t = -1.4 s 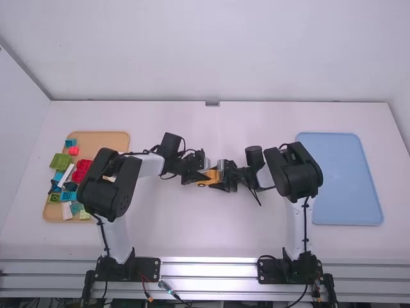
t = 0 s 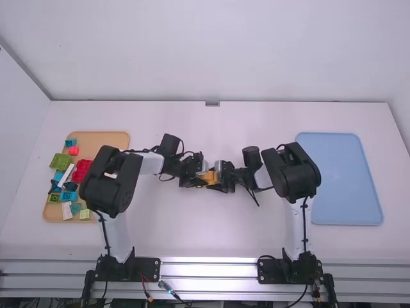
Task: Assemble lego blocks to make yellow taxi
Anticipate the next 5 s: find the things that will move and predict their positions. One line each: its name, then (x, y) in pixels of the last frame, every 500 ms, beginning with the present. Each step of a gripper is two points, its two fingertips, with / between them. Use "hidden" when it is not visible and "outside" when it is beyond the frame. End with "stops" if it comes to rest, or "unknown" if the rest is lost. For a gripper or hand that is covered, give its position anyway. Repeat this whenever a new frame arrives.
yellow toy block car: (206, 178) (206, 178) (206, 178) (238, 175) (279, 172) (320, 168) hidden hidden hidden (322, 174) (322, 174)
robot's left gripper: (208, 173)/(207, 183) (206, 170)/(205, 182) (186, 144)/(188, 168) (176, 144)/(179, 168) (175, 143)/(179, 167) (174, 139)/(179, 162) (174, 140)/(179, 163) (174, 137)/(179, 159) (179, 129)/(192, 145) (170, 131)/(191, 147) (151, 131)/(175, 143)
robot's right gripper: (207, 186)/(208, 172) (207, 186)/(208, 172) (207, 185)/(208, 172) (223, 168)/(226, 155) (291, 150)/(305, 143) (323, 168)/(339, 167) (318, 170)/(336, 170) (319, 166)/(347, 167) (300, 159)/(329, 156) (263, 153)/(288, 143) (250, 146)/(274, 135)

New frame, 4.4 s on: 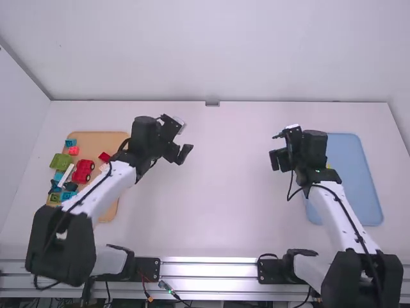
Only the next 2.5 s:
robot's left gripper: (172, 131)/(192, 146) (157, 130)/(181, 145) (121, 138)/(142, 140) (128, 167)/(138, 168) (135, 182)/(137, 182) (132, 177)/(132, 177)
robot's right gripper: (271, 152)/(298, 143) (245, 149)/(269, 136) (276, 154)/(297, 152) (283, 179)/(293, 179) (287, 186)/(288, 186) (292, 179)/(292, 179)

